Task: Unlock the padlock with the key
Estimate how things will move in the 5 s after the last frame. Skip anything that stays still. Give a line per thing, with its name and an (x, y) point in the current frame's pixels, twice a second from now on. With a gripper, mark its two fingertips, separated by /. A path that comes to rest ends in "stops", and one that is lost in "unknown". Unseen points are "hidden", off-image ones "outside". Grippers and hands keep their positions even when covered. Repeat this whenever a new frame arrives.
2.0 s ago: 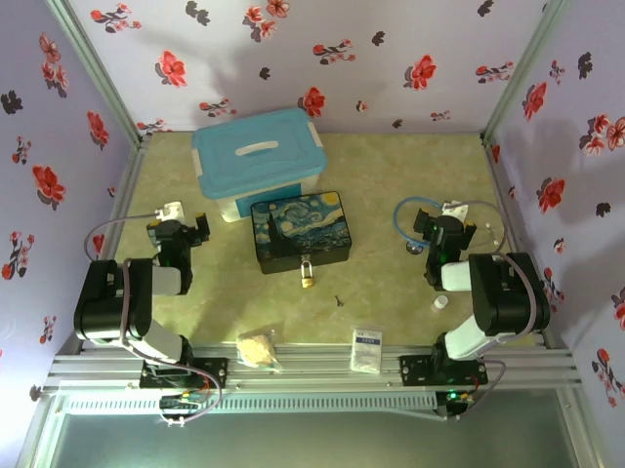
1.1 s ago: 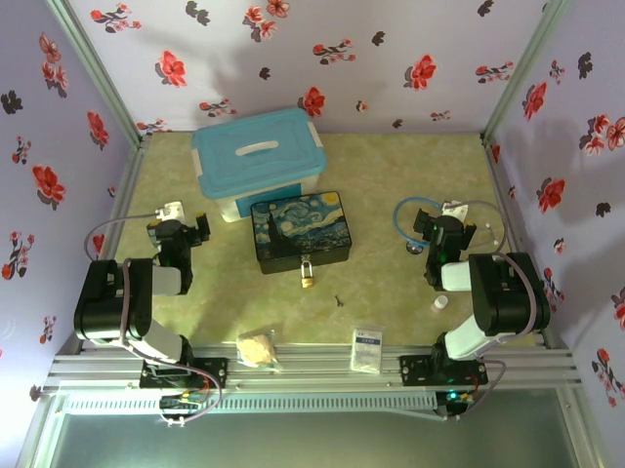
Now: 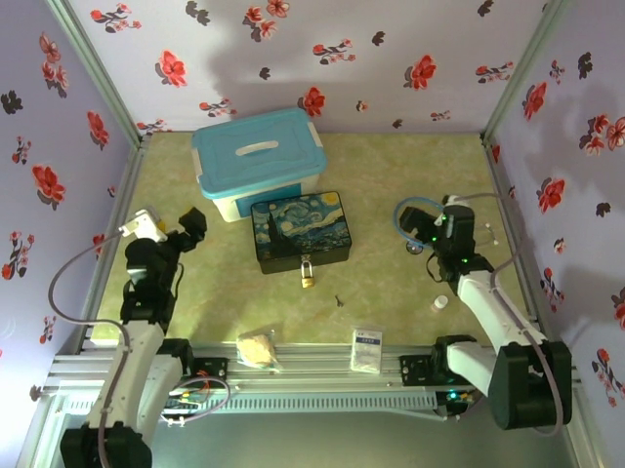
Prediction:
small metal key: (339, 301) (339, 301) (339, 301) hidden hidden hidden hidden (308, 268) hidden hidden hidden
robot's left gripper: (165, 221)/(194, 208) (243, 259)/(270, 255) (278, 277)/(305, 276) (276, 277)/(303, 274) (275, 277)/(302, 274) (289, 283)/(311, 280) (300, 290)/(310, 273) (311, 290)/(310, 267) (299, 282)/(294, 263) (295, 280)/(294, 271) (293, 280)/(293, 278)
robot's right gripper: (409, 212)/(438, 225) (350, 268)/(375, 266) (336, 298)/(352, 294) (336, 303)/(347, 300) (340, 300)/(341, 300) (340, 297)/(341, 297) (333, 283)/(334, 283) (313, 271)/(314, 271) (297, 286)/(297, 286) (300, 285)/(301, 285) (302, 286)/(303, 285)

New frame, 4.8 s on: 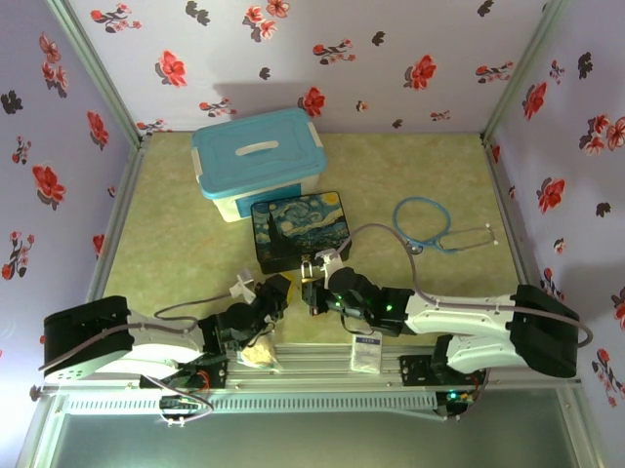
small metal key: hidden hidden hidden (303, 269) (303, 266) (303, 265) (303, 264) (309, 266) (332, 270) (338, 273) (338, 275)
robot's left gripper: (294, 279)/(293, 276) (293, 278)/(293, 278) (296, 260)/(296, 260) (302, 256)/(302, 256) (302, 253)/(302, 253) (300, 252)/(300, 252) (300, 252)/(300, 252) (284, 255)/(295, 252) (288, 277)/(307, 276) (297, 279)/(313, 280) (306, 278)/(317, 278)
robot's right gripper: (302, 286)/(303, 285) (298, 288)/(312, 283) (313, 276)/(325, 269) (302, 277)/(304, 273) (304, 270)/(305, 269) (306, 269)/(306, 268) (304, 269)/(305, 268) (311, 270)/(311, 270) (341, 275)/(341, 275) stops

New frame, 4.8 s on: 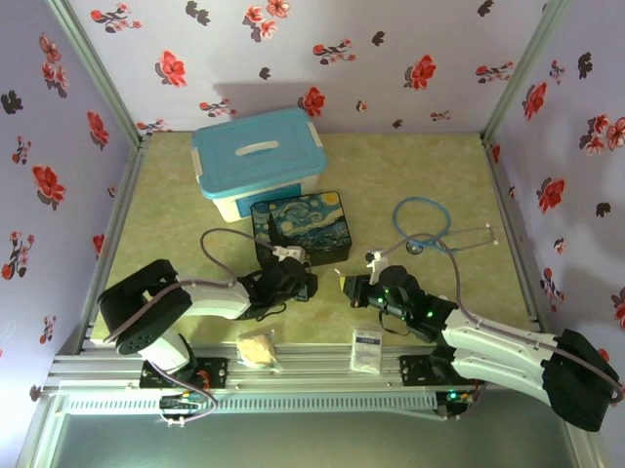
small metal key: (339, 274) (335, 277) (332, 281) (329, 283) (327, 285) (325, 287) stops
robot's left gripper: (302, 279)/(315, 280) (311, 279)/(318, 279) stops
robot's right gripper: (344, 279)/(344, 279) (344, 279)/(344, 279) (340, 286)/(340, 286) (329, 289)/(330, 289) (323, 291)/(323, 291) (324, 290)/(324, 290) (327, 294)/(328, 294) (324, 291)/(325, 291) stops

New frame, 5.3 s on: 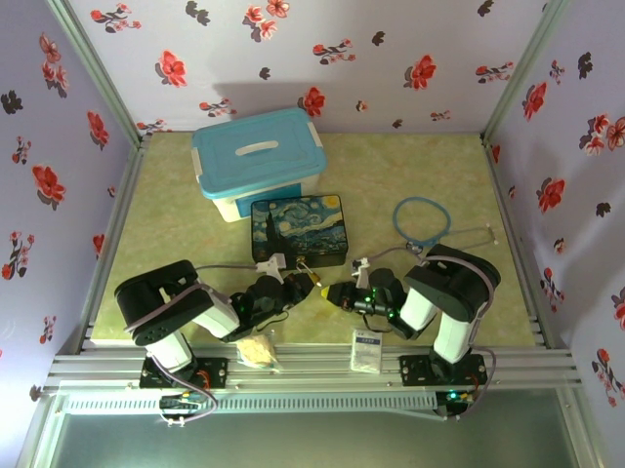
small metal key: (320, 286) (321, 286) (322, 287) (323, 285) (324, 283) (325, 281) (326, 277) (327, 275) (327, 271) (329, 268) (332, 274)
brass padlock: (310, 274) (311, 273) (312, 272) (313, 272) (313, 271) (314, 269) (316, 266) (317, 265) (317, 261) (319, 258) (322, 264)
Starry Night tin box: (299, 233) (300, 232) (302, 231) (302, 231) (303, 230) (302, 229) (304, 228) (307, 227) (306, 226) (308, 225) (312, 228)
robot's left gripper: (313, 278)/(314, 277) (314, 278)/(316, 277) (316, 277)/(317, 276) (316, 277)/(318, 277) (318, 277)/(319, 276) (318, 275)/(319, 274) (320, 271)/(321, 270) (324, 269)/(325, 269) (324, 266)/(325, 265) (324, 264)/(325, 263) (330, 266)/(331, 265)
robot's right gripper: (324, 292)/(324, 292) (325, 293)/(326, 293) (326, 294)/(327, 294) (327, 292)/(328, 292) (328, 289)/(328, 289) (326, 288)/(327, 288) (331, 280)/(331, 280) (329, 277)/(329, 277) (329, 272)/(329, 273) (330, 269)/(330, 270) (336, 264)/(342, 268)

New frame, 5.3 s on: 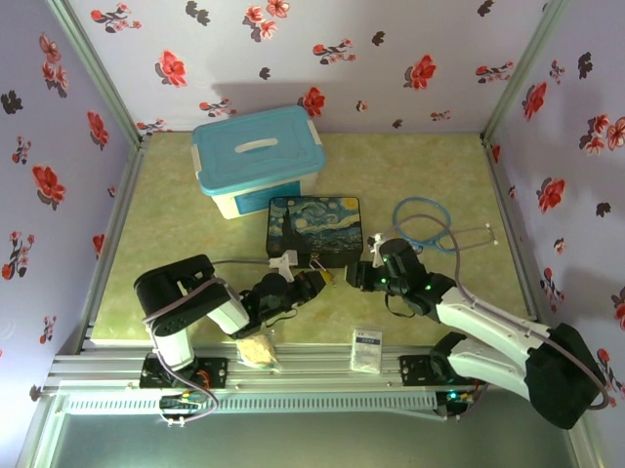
small metal key: (333, 284) (333, 284) (331, 285) hidden (325, 291) (324, 291) (322, 291) (315, 294) hidden hidden hidden
brass padlock: (322, 272) (322, 272) (321, 273) hidden (316, 276) (316, 277) (316, 278) (310, 279) hidden hidden hidden
robot's left gripper: (327, 277)/(328, 277) (326, 278)/(327, 278) (325, 280)/(326, 279) (325, 280)/(326, 279) (324, 282)/(325, 281) (321, 283)/(324, 280) (320, 284)/(321, 283) (310, 284)/(312, 283) (304, 285)/(307, 284) (297, 285)/(300, 285) (300, 284)/(307, 285)
robot's right gripper: (347, 271)/(355, 271) (339, 288)/(351, 278) (329, 296)/(339, 284) (331, 285)/(333, 283) (329, 289)/(330, 288) (322, 295)/(323, 294) (320, 299)/(325, 295) (333, 277)/(344, 271) (342, 274)/(354, 270) stops

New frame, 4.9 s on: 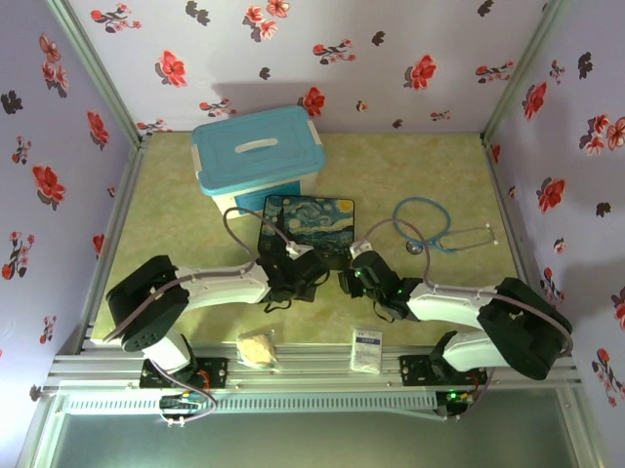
robot's left gripper: (300, 284)/(306, 285) (302, 287)/(311, 289) (309, 287)/(319, 290) (303, 286)/(320, 290) (310, 282)/(322, 287) (304, 280)/(319, 285) (309, 280)/(319, 283) (316, 281)/(324, 284) (322, 287)/(328, 288) (311, 284)/(327, 287) (286, 261)/(307, 261)

